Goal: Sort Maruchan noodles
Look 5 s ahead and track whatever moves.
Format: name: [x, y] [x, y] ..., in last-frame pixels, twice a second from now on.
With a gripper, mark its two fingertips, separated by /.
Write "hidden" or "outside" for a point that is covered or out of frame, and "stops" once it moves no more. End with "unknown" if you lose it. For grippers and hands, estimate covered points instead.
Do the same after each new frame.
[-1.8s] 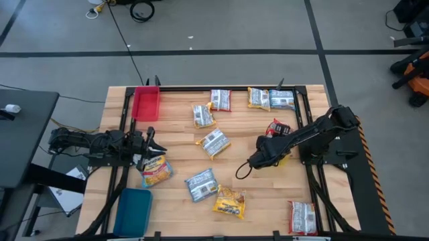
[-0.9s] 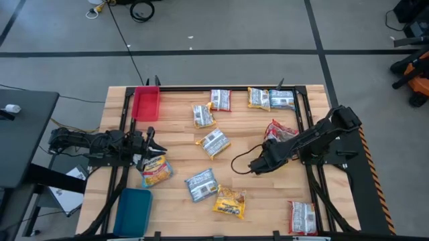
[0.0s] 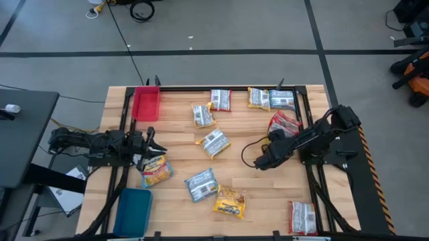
red noodle packet: [303, 218] [303, 218] [303, 218] [303, 218] [303, 218] [303, 218] [293, 215] [268, 208] [255, 203] [249, 199] [246, 195]
yellow Maruchan packet: [230, 202] [230, 202] [230, 202] [230, 202] [230, 202] [230, 202] [230, 202] [230, 202] [228, 202] [220, 205] [216, 208]
robot's right gripper: [282, 142]/[285, 141] [267, 138]/[275, 135] [243, 155]/[250, 150] [222, 177]/[227, 169] [235, 202]/[237, 192] [279, 225]/[276, 214] [305, 228]/[302, 217] [271, 213]/[268, 203] [273, 221]/[270, 211] [259, 188]/[254, 180] [235, 217]/[234, 207]

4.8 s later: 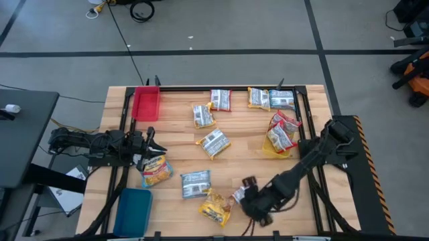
red noodle packet: [246, 197] [247, 192] [247, 186] [247, 182] [250, 180] [256, 180] [256, 180] [255, 179] [253, 177] [269, 139] [282, 137]
robot's right gripper: [247, 209]/[243, 200] [241, 221]/[239, 213] [257, 225]/[255, 218] [266, 200]/[266, 193] [229, 186]/[231, 179] [283, 196]/[285, 190] [275, 188]/[282, 184] [260, 183]/[267, 180] [261, 176]/[261, 176] [275, 139]/[275, 139] [290, 140]/[290, 139]

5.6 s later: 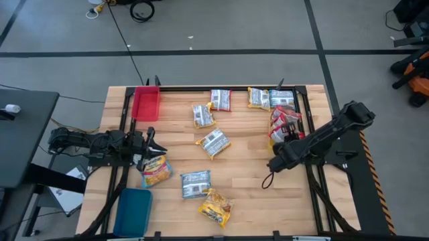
red noodle packet: [286, 119] [270, 126] [265, 127] [259, 129] [254, 130] [254, 130] [254, 130] [254, 130] [254, 130] [254, 131] [251, 133]
red noodle packet: [283, 129] [267, 136] [263, 137] [259, 139] [255, 140] [255, 140] [255, 140] [255, 140] [255, 140] [254, 141] [250, 143]
red noodle packet: [286, 135] [270, 145] [267, 147] [263, 148] [259, 149] [259, 149] [259, 149] [259, 149] [259, 149] [255, 149] [250, 152]
yellow plastic bin: [283, 135] [267, 141] [263, 143] [259, 144] [255, 146] [255, 146] [255, 146] [255, 146] [255, 146] [255, 146] [251, 148]
robot's right gripper: [292, 139]/[292, 138] [277, 150]/[276, 149] [266, 152]/[265, 151] [269, 157]/[270, 146] [255, 156]/[260, 142] [245, 156]/[247, 142] [246, 148]/[247, 133] [263, 153]/[263, 140] [261, 156]/[262, 144] [262, 149]/[265, 139] [256, 157]/[257, 147]

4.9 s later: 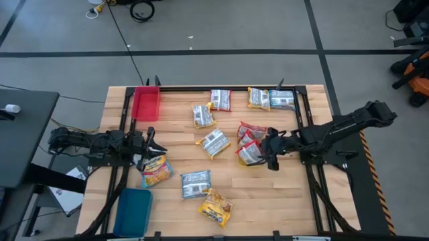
red noodle packet: [252, 133] [249, 132] [246, 131] [245, 128] [244, 124] [243, 123] [243, 124] [230, 139] [230, 141] [230, 141] [233, 138]
red noodle packet: [250, 143] [250, 143] [249, 143] [249, 139] [251, 135] [253, 135] [255, 136] [243, 145] stops
red noodle packet: [250, 153] [252, 150] [253, 148] [256, 142] [258, 133] [260, 132] [262, 133] [251, 143] [247, 152] [247, 150] [247, 145]
yellow plastic bin: [251, 149] [251, 147] [250, 146] [251, 142] [252, 137] [252, 136] [253, 137] [241, 145] stops
robot's left gripper: [168, 151]/[167, 153] [168, 151]/[167, 153] [168, 151]/[167, 154] [168, 151]/[167, 154] [168, 151]/[167, 153] [168, 151]/[167, 154] [168, 151]/[167, 153] [166, 147]/[165, 150] [164, 152]/[162, 155] [160, 153]/[159, 156] [162, 165]/[161, 167]
robot's right gripper: [258, 157]/[258, 146] [255, 149]/[255, 148] [259, 146]/[258, 146] [260, 141]/[260, 140] [261, 130]/[261, 129] [264, 124]/[263, 124] [263, 132]/[263, 132] [252, 146]/[252, 145] [254, 154]/[251, 150] [247, 156]/[241, 148] [243, 150]/[238, 144]

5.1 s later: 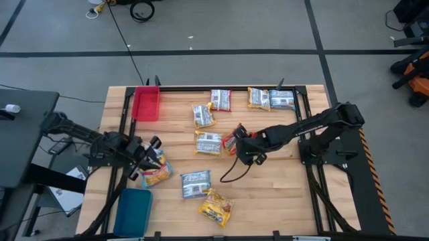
red noodle packet: [234, 138] [234, 136] [235, 134] [235, 132] [236, 130] [236, 128] [237, 126] [237, 124] [237, 123] [236, 121] [235, 119]
red noodle packet: [243, 147] [243, 147] [244, 147] [244, 148] [244, 147] [243, 145] [242, 142] [240, 136] [239, 133] [239, 130] [238, 128]
red noodle packet: [247, 143] [248, 142] [249, 141] [250, 141] [250, 140] [248, 139] [245, 138] [245, 137] [244, 136] stops
yellow plastic bin: [242, 145] [242, 145] [242, 145] [242, 145] [242, 144] [241, 143] [240, 141] [239, 138] [238, 137] [238, 134] [237, 133]
robot's right gripper: [242, 148]/[238, 143] [237, 142]/[237, 142] [239, 144]/[238, 144] [240, 138]/[240, 138] [241, 136]/[239, 130] [245, 144]/[243, 139] [241, 143]/[239, 138] [241, 138]/[241, 138] [240, 135]/[240, 135] [238, 129]/[238, 128] [239, 131]/[240, 127]

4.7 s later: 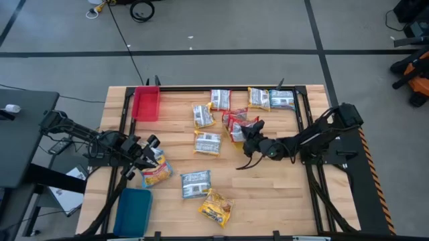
red noodle packet: [235, 119] [235, 119] [235, 119] [237, 123] [241, 129] [244, 135] [238, 141] [237, 142] [237, 145] [236, 144] [245, 126]
red noodle packet: [239, 128] [238, 129] [238, 129] [241, 132] [247, 137] [253, 142] [247, 149] [245, 152] [245, 153] [245, 152] [246, 137]
red noodle packet: [245, 130] [243, 135] [243, 135] [246, 137] [253, 140] [259, 143] [254, 153] [253, 155] [252, 157] [251, 156] [250, 143]
yellow plastic bin: [237, 133] [237, 133] [237, 133] [242, 135] [249, 140] [256, 144] [249, 155] [247, 157] [247, 159] [246, 157] [247, 142]
robot's left gripper: [159, 164]/[156, 167] [158, 165]/[156, 167] [160, 166]/[158, 168] [160, 166]/[158, 168] [160, 164]/[158, 167] [172, 153]/[170, 155] [174, 166]/[172, 169] [177, 168]/[175, 171] [176, 168]/[174, 171] [178, 165]/[176, 168] [195, 167]/[194, 169]
robot's right gripper: [241, 127]/[241, 127] [242, 137]/[242, 130] [243, 145]/[243, 138] [237, 132]/[237, 128] [252, 140]/[253, 135] [265, 159]/[267, 155] [254, 155]/[254, 149] [260, 155]/[257, 145] [255, 156]/[247, 141] [249, 151]/[247, 147] [252, 136]/[252, 135]

